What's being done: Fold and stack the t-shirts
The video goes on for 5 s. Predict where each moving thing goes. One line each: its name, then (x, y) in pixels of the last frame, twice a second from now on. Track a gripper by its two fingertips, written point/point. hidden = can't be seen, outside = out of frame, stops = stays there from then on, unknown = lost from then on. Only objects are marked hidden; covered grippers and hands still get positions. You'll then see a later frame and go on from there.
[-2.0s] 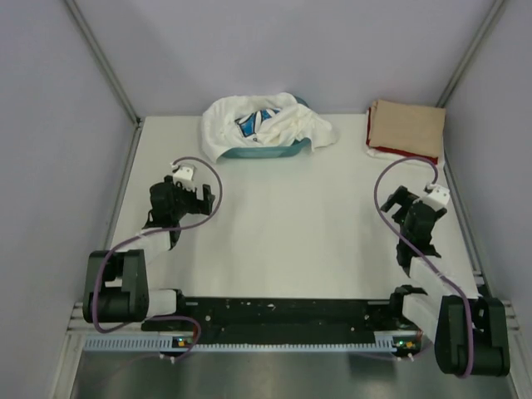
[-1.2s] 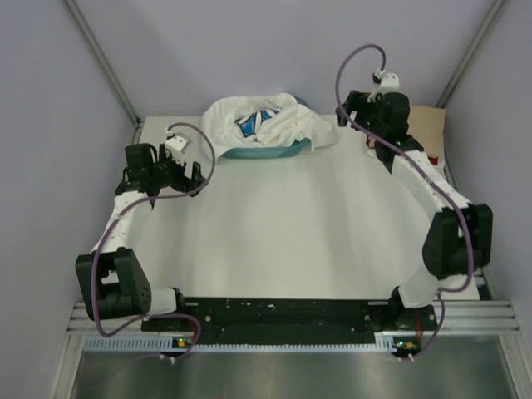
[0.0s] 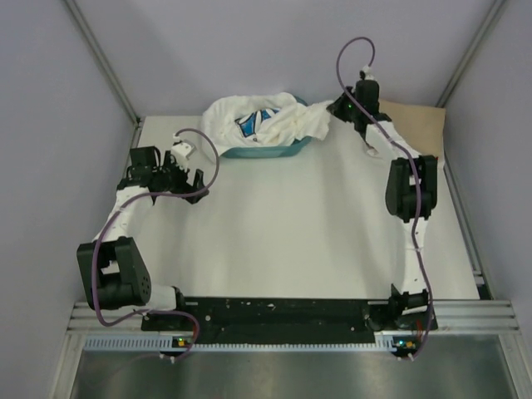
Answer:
white t-shirt with blue daisy print: (263, 123) (270, 102) (359, 169) (353, 260) (270, 223) (268, 222) (268, 222) (272, 219) (298, 201) (270, 187) (239, 205)
robot's left gripper: (189, 178)/(208, 191) (180, 176)/(202, 188) (175, 166)/(198, 180) (175, 163)/(198, 177) (164, 161)/(190, 175) (180, 175)/(200, 193) (256, 255)/(246, 283) (267, 273)/(264, 277) (223, 181)/(223, 181) (127, 154)/(127, 154) (138, 141)/(138, 141)
robot's right gripper: (327, 109)/(327, 109) (296, 6)/(296, 6) (397, 74)/(397, 73) (329, 69)/(329, 68) (217, 127)/(228, 124) (290, 169)/(318, 158) (324, 206)/(343, 205) (334, 199)/(335, 199) (361, 155)/(362, 155) (398, 139)/(398, 138) (376, 140)/(377, 140)

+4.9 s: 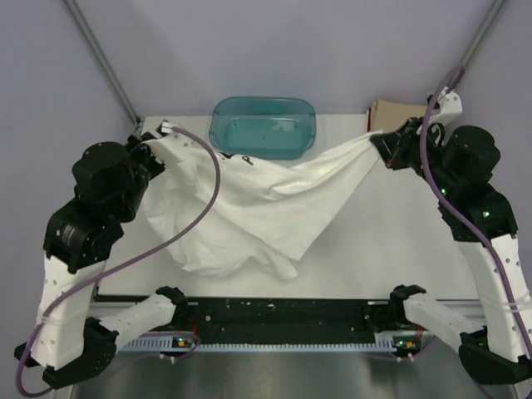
white t-shirt with blue daisy print: (243, 204) (215, 213) (233, 232) (249, 227) (249, 227) (249, 227) (249, 227) (254, 224) (267, 217) (276, 213) (275, 214)
robot's left gripper: (136, 142)/(136, 142) (71, 179)/(71, 179) (176, 150)/(176, 150) (221, 147)/(225, 151) (187, 120)/(209, 137) (146, 149)/(172, 165) (154, 177)/(178, 194) (166, 182)/(186, 201) (181, 194)/(195, 214) (179, 208)/(194, 225) (188, 217)/(189, 218)
robot's right gripper: (375, 135)/(376, 135) (376, 191)/(376, 191) (342, 222)/(343, 222) (358, 214)/(370, 223) (342, 193)/(364, 191) (260, 258)/(266, 248) (261, 271)/(264, 263) (268, 251)/(268, 251) (330, 152)/(330, 152) (345, 120)/(355, 118) (366, 180)/(389, 182)

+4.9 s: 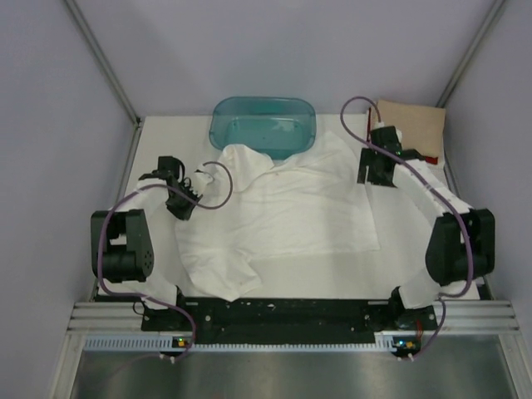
white t-shirt with blue daisy print: (276, 214) (272, 216) (270, 217) (269, 217) (269, 217) (269, 217) (274, 208) (276, 195) (276, 189) stops
robot's left gripper: (187, 217)/(189, 218) (176, 218)/(177, 219) (158, 216)/(165, 217) (226, 223)/(227, 232) (230, 296)/(218, 311) (217, 293)/(217, 293) (223, 216)/(223, 216) (212, 180)/(212, 180) (220, 166)/(220, 166) (204, 139)/(212, 152) (180, 180)/(191, 190)
robot's right gripper: (366, 181)/(390, 184) (368, 237)/(369, 237) (369, 241)/(370, 241) (370, 239)/(370, 239) (371, 239)/(371, 239) (371, 240)/(371, 240) (372, 237)/(373, 237) (374, 216)/(374, 216) (366, 189)/(366, 189) (365, 168)/(379, 170) (365, 200)/(381, 205)

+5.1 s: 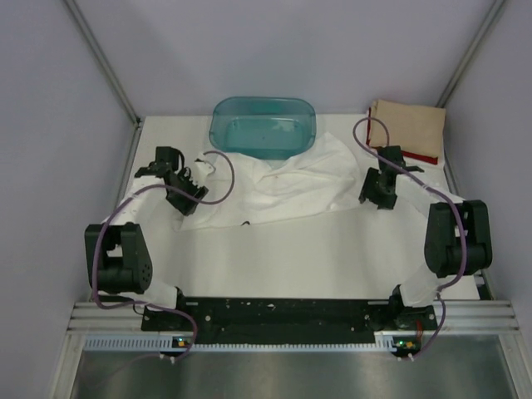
white t-shirt with blue daisy print: (276, 188) (276, 188) (276, 188) (270, 186) (278, 194) (281, 192) (247, 131) (258, 202) (257, 235) (253, 241) (253, 241)
robot's left gripper: (182, 200)/(193, 211) (175, 213)/(187, 222) (175, 225)/(186, 231) (178, 223)/(178, 223) (137, 182)/(137, 182) (129, 156)/(129, 156) (126, 112)/(126, 112) (154, 232)/(154, 232) (147, 282)/(147, 282) (121, 246)/(132, 253) (181, 239)/(183, 241)
robot's right gripper: (363, 202)/(378, 207) (359, 201)/(371, 205) (366, 201)/(366, 202) (373, 191)/(373, 192) (415, 150)/(415, 150) (406, 134)/(406, 134) (399, 102)/(400, 102) (366, 230)/(367, 231) (355, 277)/(356, 277) (362, 249)/(376, 257) (351, 250)/(351, 250)

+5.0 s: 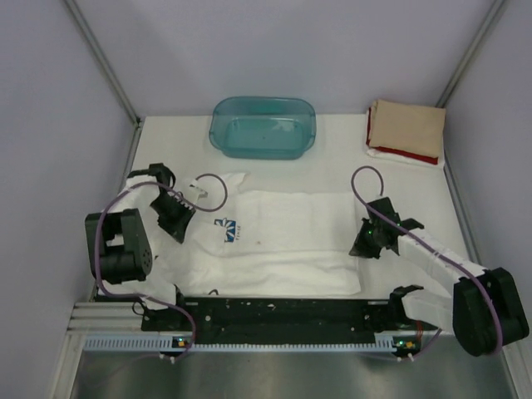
white t-shirt with blue daisy print: (253, 241) (256, 239) (256, 239) (256, 239) (256, 238) (256, 251) (257, 255) (258, 256) (258, 256) (258, 255) (254, 241)
robot's left gripper: (181, 240)/(183, 242) (180, 206)/(189, 211) (184, 169)/(195, 172) (189, 179)/(196, 180) (193, 178)/(193, 178) (182, 221)/(182, 221) (172, 242)/(177, 246) (179, 211)/(185, 214) (184, 217)/(188, 219) (186, 213)/(186, 213) (186, 146)/(186, 146)
robot's right gripper: (352, 252)/(352, 252) (360, 228)/(365, 231) (348, 184)/(364, 187) (350, 190)/(353, 191) (351, 190)/(351, 190) (353, 222)/(353, 222) (361, 239)/(361, 239) (361, 239)/(361, 239) (361, 239)/(361, 239) (361, 238)/(361, 238) (360, 213)/(360, 213)

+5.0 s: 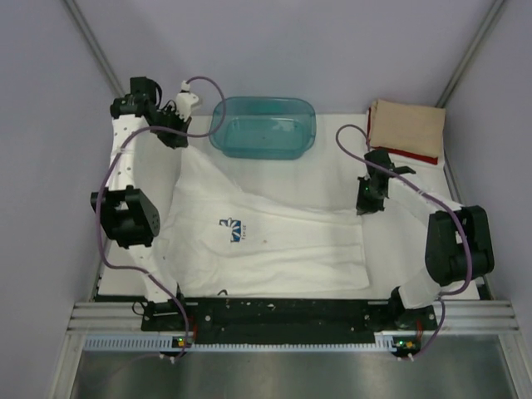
white t-shirt with blue daisy print: (254, 240) (257, 248) (261, 255) stops
robot's left gripper: (186, 145)/(186, 145) (181, 206)/(181, 206) (175, 253)/(175, 253) (171, 240)/(171, 240) (165, 227)/(165, 227) (175, 254)/(175, 254) (175, 263)/(175, 263) (172, 261)/(172, 261) (165, 251)/(169, 257) (176, 225)/(180, 226) (175, 243)/(175, 243)
robot's right gripper: (360, 213)/(360, 213) (361, 235)/(361, 235) (363, 238)/(363, 238) (366, 235)/(366, 235) (365, 227)/(365, 227) (365, 227)/(365, 227) (363, 225)/(371, 226) (350, 204)/(351, 204) (337, 214)/(348, 212) (357, 220)/(363, 221) (361, 242)/(361, 242)

